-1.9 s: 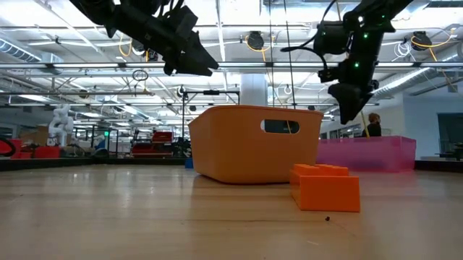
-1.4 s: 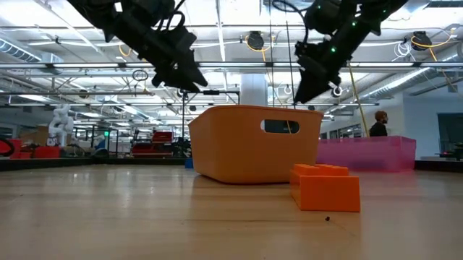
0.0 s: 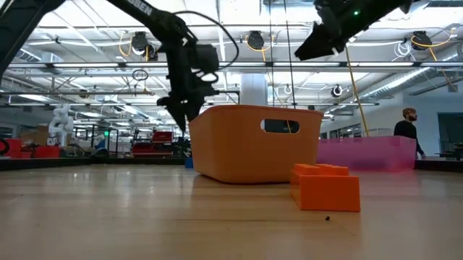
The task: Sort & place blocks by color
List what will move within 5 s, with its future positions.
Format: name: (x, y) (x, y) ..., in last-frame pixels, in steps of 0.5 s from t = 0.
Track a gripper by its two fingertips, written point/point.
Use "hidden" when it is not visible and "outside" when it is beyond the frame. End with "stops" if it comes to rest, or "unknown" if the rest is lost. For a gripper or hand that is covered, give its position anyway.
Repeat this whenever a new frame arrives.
blue toy block: (195, 163) (195, 163) (195, 163) (195, 163) (195, 161) (192, 161) (190, 161) (161, 161) (132, 160) stops
robot's left gripper: (185, 129)/(194, 128) (194, 136)/(204, 134) (192, 145)/(203, 143) (189, 155)/(200, 155) (190, 158)/(201, 158) (190, 156)/(200, 157) (187, 156)/(197, 157) (189, 157)/(189, 157) (180, 148)/(180, 148) (144, 122)/(149, 127) (132, 132)/(135, 135)
robot's right gripper: (298, 53)/(302, 56) (307, 39)/(311, 44) stops

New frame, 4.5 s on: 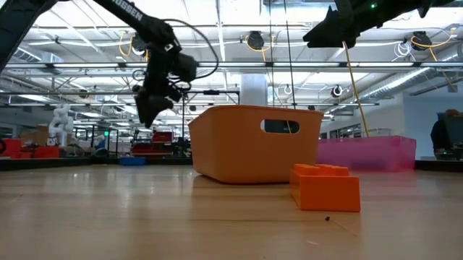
blue toy block: (132, 160) (132, 160) (132, 160) (132, 160) (128, 161) (122, 161) (120, 160) (118, 152) (157, 111) (239, 25) (263, 14)
robot's left gripper: (144, 122)/(149, 127) (132, 132)/(135, 135) (130, 145)/(132, 149) (132, 148)/(134, 150) (129, 159)/(131, 161) (128, 160)/(131, 161) (128, 160)/(129, 161) (120, 152)/(120, 153) (161, 117)/(162, 117) (236, 21)/(237, 15) (266, 1)/outside
robot's right gripper: (306, 38)/(310, 43) (306, 39)/(310, 44) (306, 39)/(310, 44) (306, 39)/(310, 44) (306, 39)/(310, 44) (306, 39)/(310, 44) (306, 39)/(310, 44) (306, 40)/(310, 44) (306, 40)/(309, 44) (283, 38)/(288, 45) (285, 17)/(287, 29)

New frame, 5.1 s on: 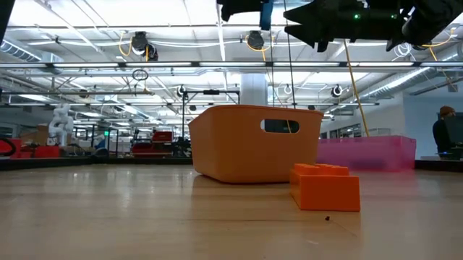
blue toy block: (266, 14) (274, 18) (277, 17) (276, 24) (305, 71) (324, 109) hidden hidden hidden hidden hidden
robot's left gripper: (264, 6)/outside (271, 11)/(273, 4) (274, 9)/(276, 1) (273, 10)/outside (237, 22)/(241, 13) (239, 50)/(243, 43) (238, 50)/(243, 45) (209, 72)/(210, 68) (216, 50)/(220, 42) (210, 20)/(217, 15) outside
robot's right gripper: (285, 16)/(287, 29) (280, 18)/(281, 34) (277, 15)/(277, 31) (276, 25)/(277, 29) (304, 75)/(309, 74) (327, 103)/(335, 101) (319, 99)/(336, 96) (300, 37)/(297, 52) (302, 13)/(298, 28) (301, 3)/(280, 20) (359, 15)/(292, 21)

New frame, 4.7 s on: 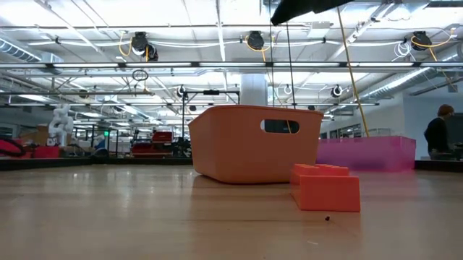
orange toy block: (325, 188) (325, 188) (325, 188) (326, 187) (330, 186) (318, 138) (301, 78) (284, 18) (279, 9) (272, 9) (270, 11)
robot's left gripper: outside outside outside outside outside outside outside outside (241, 22)/outside (254, 32)/outside (262, 27)/(278, 8)
robot's right gripper: (318, 10)/(282, 23) (377, 62)/(302, 55) (385, 153)/(302, 129) (366, 183)/(289, 161) (361, 190)/(325, 181) (311, 58)/(290, 50) outside (281, 16)/(280, 7) (280, 20)/(279, 10) (273, 17)/(272, 8) (272, 17)/(271, 8)

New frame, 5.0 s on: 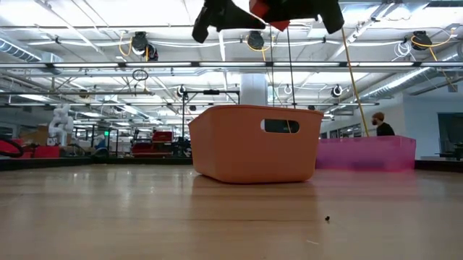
orange toy block: (270, 11) (264, 18) (247, 16) (225, 8) (202, 0) hidden hidden hidden hidden hidden hidden
robot's left gripper: (262, 27)/(278, 8) (269, 19)/(276, 11) (246, 13)/(253, 4) outside outside outside outside outside outside outside (118, 93)/(136, 74)
robot's right gripper: (272, 17)/(271, 8) (273, 25)/(275, 7) (287, 47)/(292, 28) (304, 57)/(311, 43) (323, 57)/(328, 56) (326, 47)/(329, 51) (328, 45)/(330, 49) (328, 45)/(331, 49) (328, 44)/(330, 49) (333, 35)/(326, 46) (315, 86)/(316, 84)

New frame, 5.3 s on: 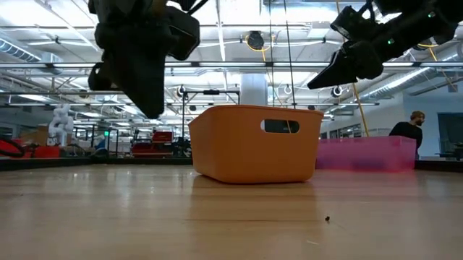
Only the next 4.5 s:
robot's left gripper: (154, 115)/(158, 111) (185, 135)/(185, 135) (203, 136)/(204, 136) (218, 127)/(219, 127) (227, 125)/(227, 124) (229, 124)/(229, 124) (204, 73)/(205, 73) (220, 21)/(221, 21) (204, 11)/(204, 11) (142, 26)/(142, 25)
robot's right gripper: (312, 82)/(311, 82) (302, 119)/(302, 119) (286, 143)/(286, 143) (276, 136)/(276, 136) (277, 136)/(277, 136) (276, 135)/(276, 135) (280, 99)/(280, 99) (316, 48)/(316, 48) (345, 39)/(345, 39) (366, 47)/(366, 47)

